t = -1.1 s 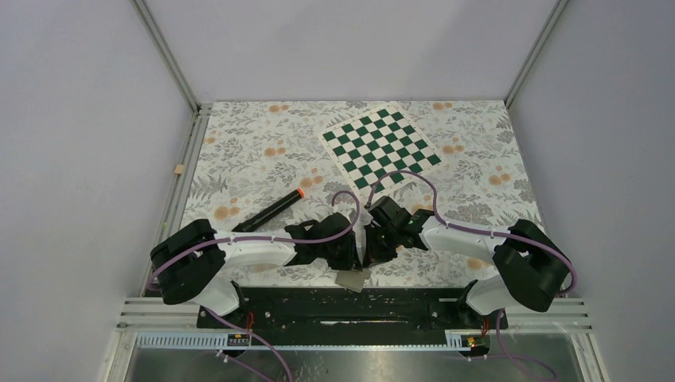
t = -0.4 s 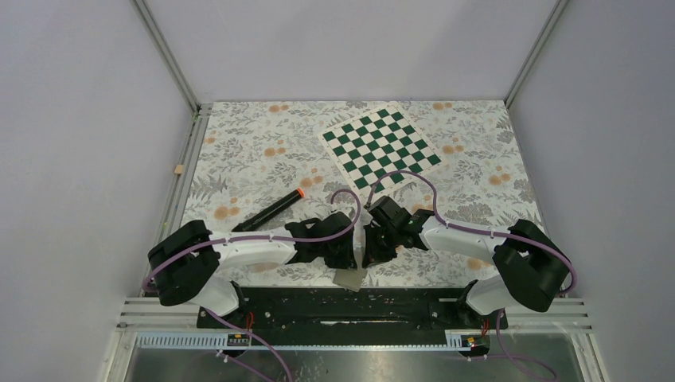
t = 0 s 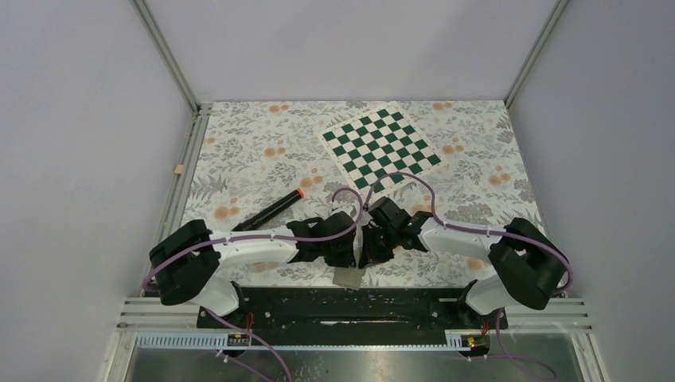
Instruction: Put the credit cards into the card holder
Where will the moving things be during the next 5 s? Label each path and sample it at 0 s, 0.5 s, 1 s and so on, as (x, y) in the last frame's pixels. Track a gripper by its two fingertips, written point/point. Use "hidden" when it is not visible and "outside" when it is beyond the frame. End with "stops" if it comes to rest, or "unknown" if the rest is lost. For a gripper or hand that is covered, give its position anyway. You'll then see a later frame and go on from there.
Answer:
robot's left gripper: (354, 264)/(355, 264) (340, 262)/(357, 264) (332, 265)/(347, 265) (333, 266)/(345, 266) (334, 266)/(345, 266) (334, 267)/(345, 267) (334, 267)/(346, 267) (344, 263)/(362, 262) (338, 244)/(358, 239) (312, 219)/(322, 208) (265, 188)/(290, 181)
robot's right gripper: (360, 266)/(360, 266) (356, 267)/(356, 267) (354, 266)/(354, 266) (353, 266)/(353, 266) (351, 266)/(351, 266) (352, 267)/(352, 267) (353, 268)/(353, 268) (363, 260)/(363, 260) (372, 241)/(393, 243) (383, 238)/(408, 243) (416, 213)/(444, 221)

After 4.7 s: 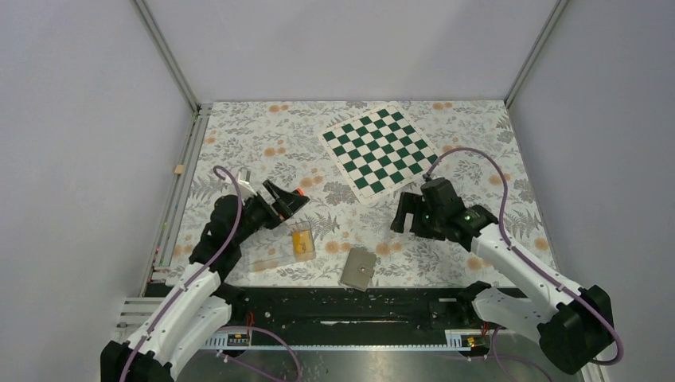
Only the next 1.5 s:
robot's left gripper: (292, 208)/(307, 197) (244, 188)/(274, 181) (234, 198)/(264, 194) (225, 187)/(255, 182)
robot's right gripper: (392, 227)/(420, 232) (435, 205)/(464, 214) (442, 192)/(470, 197) (447, 185)/(475, 191)

